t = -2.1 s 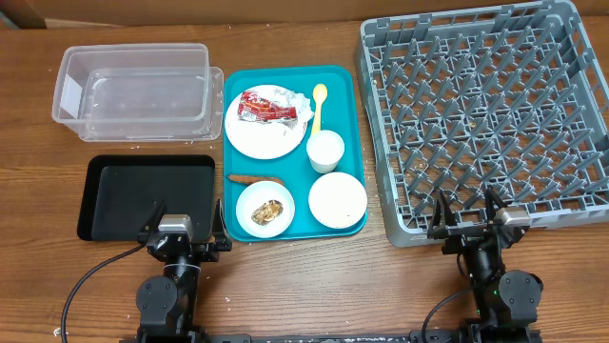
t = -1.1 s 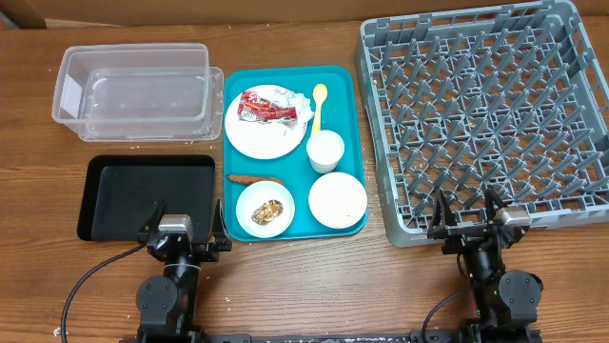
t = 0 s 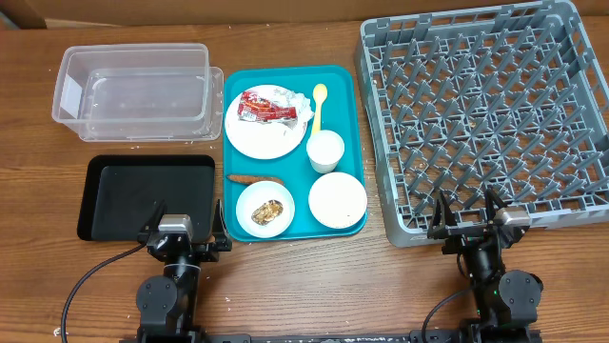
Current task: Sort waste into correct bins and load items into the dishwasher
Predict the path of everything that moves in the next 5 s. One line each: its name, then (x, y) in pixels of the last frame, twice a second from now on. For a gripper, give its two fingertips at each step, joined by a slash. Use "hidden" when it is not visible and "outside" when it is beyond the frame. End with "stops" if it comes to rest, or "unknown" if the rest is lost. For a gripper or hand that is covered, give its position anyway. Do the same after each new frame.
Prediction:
robot's left gripper: (168, 202)/(218, 201) (168, 202)/(218, 201) (168, 202)/(218, 201) (168, 202)/(218, 201) (168, 202)/(218, 201) (168, 202)/(218, 201) (168, 202)/(218, 201) (186, 196)/(233, 202) (195, 193)/(241, 205) (182, 174)/(234, 186) (211, 106)/(257, 116)

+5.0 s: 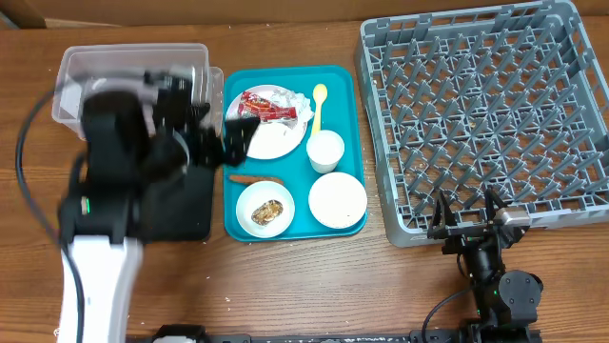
robot's left gripper: (211, 106)/(257, 116) (248, 98)/(294, 101) (247, 129)/(295, 135) (257, 169)/(306, 171) (266, 207)/(307, 201) (272, 205)/(304, 201) (279, 210)/(301, 207) (282, 212)/(303, 211) (283, 217)/(296, 217) (287, 218)/(292, 218) (285, 213)/(285, 213)

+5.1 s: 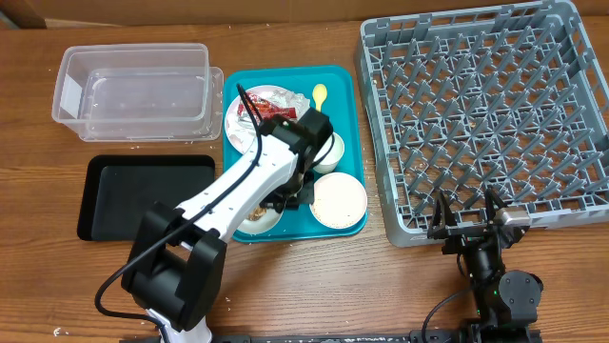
white bowl: (255, 206) (238, 187) (198, 168) (187, 158) (178, 159) (168, 172) (159, 168) (148, 169) (189, 159) (243, 176) (269, 202)
brown food scrap: (257, 208) hidden (196, 171) (185, 163) (181, 157) hidden hidden (146, 218) stops
robot's left gripper: (284, 207)/(284, 207) (262, 182)/(262, 182) (221, 152)/(221, 152) (197, 139)/(197, 139) (175, 144)/(175, 144) (159, 162)/(159, 162) (146, 156)/(146, 156) (129, 163)/(129, 163) (183, 148)/(183, 148) (300, 180)/(300, 180) (294, 210)/(294, 210)

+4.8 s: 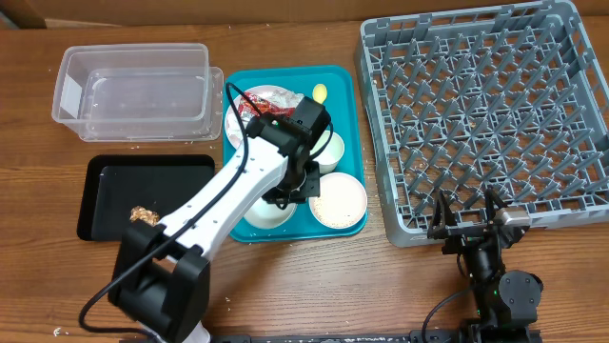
white bowl: (268, 201) (270, 204) (271, 206) (273, 209) (273, 209) (274, 209) (280, 209) stops
carrot: hidden hidden hidden (256, 181) (256, 181) (256, 181) (256, 179) hidden (259, 169) (259, 161) (251, 122)
robot's left gripper: (297, 201)/(297, 201) (278, 211)/(301, 209) (240, 140)/(262, 138) (237, 132)/(264, 149) (240, 146)/(260, 171) (249, 155)/(265, 176) (245, 164)/(262, 187) (246, 172)/(262, 193) (256, 169)/(261, 175) (258, 160)/(260, 162) (252, 120)/(255, 121)

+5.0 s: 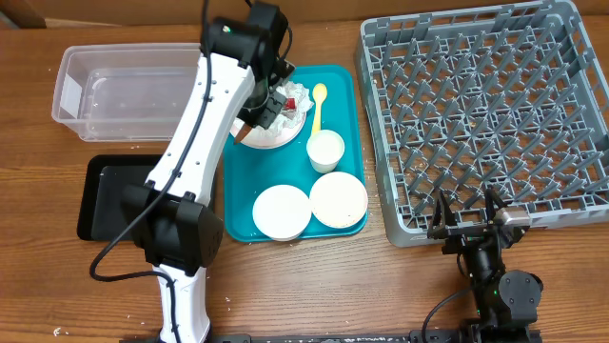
white bowl: (282, 212) (282, 212) (282, 212) (282, 212) (282, 212) (282, 212) (282, 212) (282, 212) (276, 209) (254, 197) (249, 188)
brown food scrap: hidden hidden hidden (145, 218) (143, 220) hidden hidden (129, 222) (129, 222) (129, 222) hidden
carrot: (251, 122) (189, 122) (175, 156) (161, 190) (163, 203) (178, 190) (185, 185) (185, 185) (185, 185) (185, 185) hidden
robot's left gripper: (252, 120)/(255, 121) (193, 120)/(196, 119) (177, 173)/(181, 171) (165, 208)/(169, 204) (146, 212)/(158, 198) (234, 161)/(256, 150) (255, 191)/(274, 187) (256, 207)/(278, 206) (253, 219)/(273, 218) (236, 193)/(255, 190) (263, 152)/(282, 150)

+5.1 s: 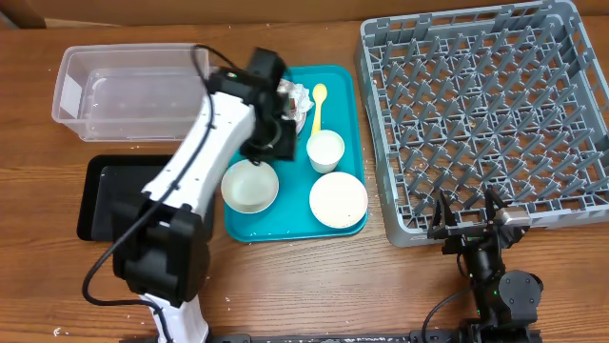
white bowl of rice: (338, 200) (338, 200) (338, 200) (338, 200) (338, 200) (338, 200) (336, 200) hidden (322, 198) (313, 198) (313, 195)
robot's left gripper: (279, 161)/(298, 161) (340, 177)/(363, 192) (335, 196)/(352, 213) (344, 212)/(360, 230) (342, 217)/(356, 232) (338, 213)/(351, 225) (337, 217)/(350, 229) (331, 223)/(345, 236) (324, 223)/(336, 235) (328, 223)/(328, 224) (340, 202)/(340, 202)

